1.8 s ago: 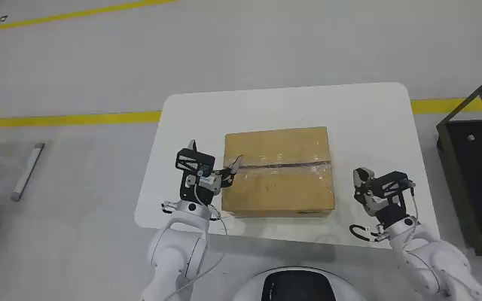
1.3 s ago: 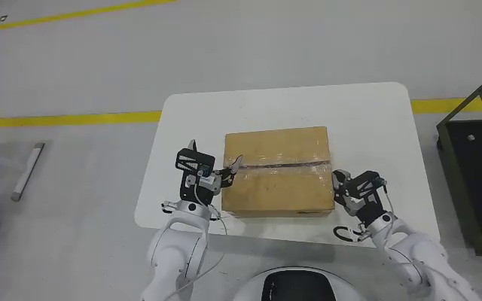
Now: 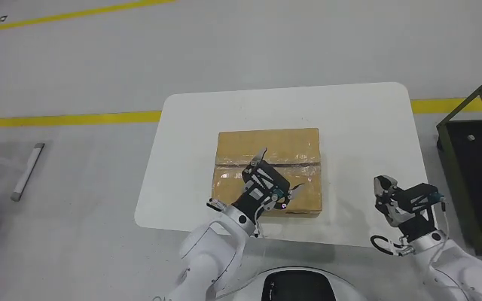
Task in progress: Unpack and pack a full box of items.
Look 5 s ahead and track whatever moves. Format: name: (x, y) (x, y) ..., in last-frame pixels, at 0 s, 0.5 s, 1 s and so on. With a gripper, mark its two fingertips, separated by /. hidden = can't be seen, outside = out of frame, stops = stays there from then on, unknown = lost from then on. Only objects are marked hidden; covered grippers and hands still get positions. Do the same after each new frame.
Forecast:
clear packing tape strip: (267, 165) (267, 165) (267, 165) (267, 165) (267, 165) (255, 153) (224, 140) (185, 136) (178, 144) (176, 146) (172, 148)
robot's left gripper: (259, 147)/(304, 188) (276, 145)/(316, 189) (284, 144)/(310, 186) (288, 154)/(299, 175) (290, 156)/(297, 170) (289, 158)/(290, 158) (232, 120)/(232, 120) (148, 117)/(149, 117) (135, 128)/(150, 128) (105, 140)/(157, 137) (100, 154)/(147, 136)
robot's right gripper: (372, 177)/(373, 177) (375, 179)/(375, 178) (376, 180)/(377, 180) (372, 178)/(372, 177) (372, 177)/(372, 177) (373, 177)/(373, 176) (374, 168)/(375, 168) (368, 164)/(368, 164) (363, 166)/(364, 165) (365, 166)/(365, 166) (358, 165)/(359, 165)

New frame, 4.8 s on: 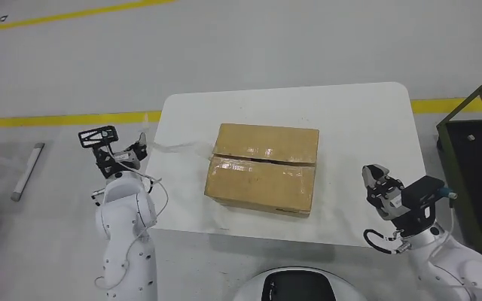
brown cardboard box: (264, 170) (264, 170) (264, 170) (264, 170) (264, 170) (264, 170) (265, 170) (266, 169) (268, 168) (274, 173) (286, 180)
clear packing tape strip: (173, 147) (169, 149) (170, 147) (188, 154) (196, 158) (197, 158) (198, 159) (199, 160) (201, 161) (207, 165) (215, 174)
robot's left gripper: (95, 148)/(148, 136) (100, 157)/(143, 136) (98, 148)/(146, 131) (83, 139)/(133, 122) (133, 137)/(186, 144) (179, 162)/(193, 166) (206, 179)/(206, 179) (194, 171)/(194, 171) (204, 180)/(205, 180) (221, 188)/(222, 188) (224, 184)/(236, 195)
robot's right gripper: (361, 167)/(361, 166) (335, 167)/(335, 167) (299, 175)/(300, 174) (298, 177)/(298, 177) (319, 161)/(319, 160) (357, 162)/(357, 162) (338, 172)/(338, 172) (332, 174)/(332, 174) (325, 173)/(325, 173) (316, 183)/(316, 183) (338, 193)/(338, 193)

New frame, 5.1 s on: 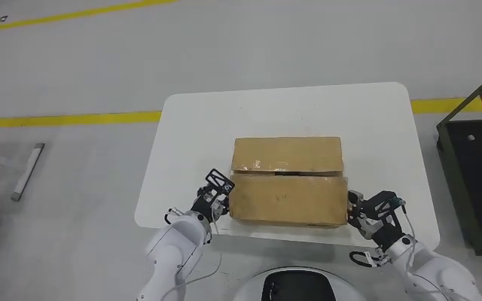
brown cardboard box: (288, 181) (288, 181) (288, 181) (288, 181) (288, 181) (288, 181) (288, 179) (288, 175) (288, 172) stops
robot's left gripper: (213, 179)/(235, 196) (190, 161)/(235, 188) (265, 164)/(301, 209) (284, 152)/(319, 197) (274, 142)/(310, 183) (273, 134)/(298, 178) (273, 136)/(293, 179) (265, 112)/(292, 151) (270, 77)/(297, 113) (274, 82)/(295, 118) (272, 86)/(291, 122)
robot's right gripper: (340, 194)/(341, 194) (343, 197)/(376, 180) (352, 199)/(400, 178) (357, 201)/(404, 182) (358, 201)/(404, 183) (358, 201)/(403, 184) (356, 201)/(400, 184) (357, 200)/(402, 184) (356, 198)/(400, 182) (360, 194)/(399, 180) (359, 194)/(402, 178)

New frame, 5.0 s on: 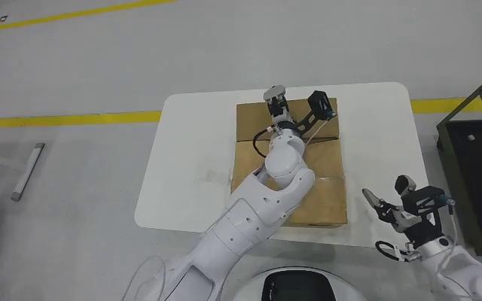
robot's left gripper: (272, 86)/(291, 122) (273, 85)/(294, 121) (241, 87)/(283, 122) (205, 108)/(255, 138) (202, 111)/(254, 137) (202, 111)/(254, 137) (202, 111)/(254, 137) (202, 111)/(254, 137) (202, 111)/(254, 137) (204, 112)/(255, 138) (223, 125)/(266, 161)
robot's right gripper: (359, 194)/(402, 178) (362, 191)/(407, 176) (376, 184)/(399, 171) (380, 179)/(380, 179) (352, 187)/(371, 167) (327, 199)/(355, 166) (322, 202)/(344, 168) (321, 204)/(338, 172) (324, 205)/(328, 190) (320, 206)/(320, 206) (318, 246)/(327, 199)

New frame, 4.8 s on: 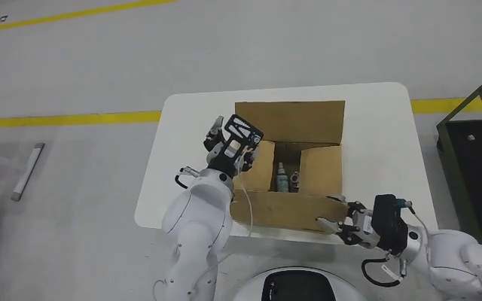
robot's left gripper: (214, 119)/(260, 151) (223, 126)/(265, 166) (218, 122)/(263, 159) (218, 117)/(263, 154) (225, 117)/(270, 154) (231, 121)/(276, 159) (225, 122)/(270, 157) (237, 129)/(278, 165) (256, 153)/(288, 191) (247, 154)/(273, 190) (257, 159)/(263, 166)
robot's right gripper: (314, 223)/(322, 198) (323, 263)/(327, 213) (319, 270)/(321, 238) (341, 280)/(346, 214) (392, 265)/(401, 202) (348, 205)/(351, 199) (318, 228)/(318, 228) (348, 195)/(348, 194) (368, 181)/(368, 181) (355, 182)/(355, 182) (350, 179)/(350, 179)

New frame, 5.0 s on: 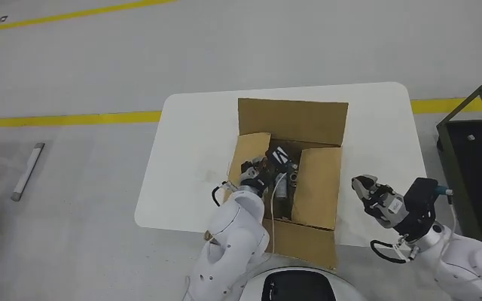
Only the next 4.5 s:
robot's left gripper: (257, 159)/(263, 166) (244, 142)/(265, 155) (199, 113)/(243, 142) (183, 119)/(220, 148) (184, 127)/(218, 155) (180, 117)/(226, 139) (198, 113)/(249, 139) (250, 137)/(299, 168) (262, 143)/(309, 177) (277, 175)/(324, 187)
robot's right gripper: (350, 179)/(350, 179) (346, 174)/(347, 174) (338, 175)/(338, 175) (338, 172)/(338, 172) (345, 168)/(345, 168) (369, 165)/(369, 164) (339, 160)/(339, 160) (333, 156)/(333, 156) (362, 170)/(362, 170) (377, 175)/(378, 175)

